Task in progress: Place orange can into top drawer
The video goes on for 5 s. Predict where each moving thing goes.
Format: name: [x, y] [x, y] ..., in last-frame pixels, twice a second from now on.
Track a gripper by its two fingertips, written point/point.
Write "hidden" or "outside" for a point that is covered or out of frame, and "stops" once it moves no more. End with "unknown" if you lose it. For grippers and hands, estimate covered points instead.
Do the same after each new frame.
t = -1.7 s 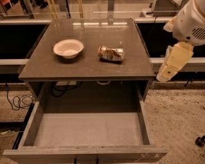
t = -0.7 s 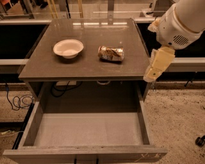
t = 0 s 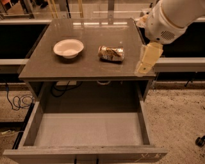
gripper with yellow fingers: [138, 74]/[137, 24] [124, 67]/[122, 21] [118, 66]/[115, 23] [115, 66]/[113, 28] [114, 66]/[112, 30] [115, 63]/[114, 29] [114, 66]/[113, 34] [114, 69]/[113, 39] [113, 66]/[112, 43] [112, 63]/[111, 48] [112, 63]/[111, 48]

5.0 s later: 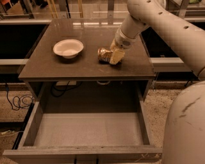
orange can: [111, 56] [111, 56] [112, 56] [116, 55] [126, 57] [128, 63] [123, 70] [114, 80] [106, 90] [98, 104] [90, 110]
gripper with yellow fingers: [112, 63]/[111, 48] [112, 63]/[111, 49] [114, 63]/[113, 48] [118, 63]/[117, 47] [127, 65]/[127, 47] [130, 71]/[130, 53] [125, 79]/[125, 61] [116, 89]/[116, 70] [108, 99]/[108, 80] [101, 113]/[100, 94] [93, 119]/[93, 101]

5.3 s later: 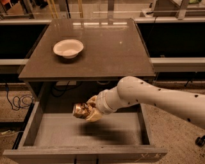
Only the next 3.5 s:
gripper with yellow fingers: [88, 120]/[88, 103] [88, 121]/[88, 104] [88, 121]/[88, 105] [88, 122]/[89, 106] [89, 122]/[89, 106] [89, 122]/[89, 106] [88, 120]/[90, 105] [90, 128]/[93, 97]

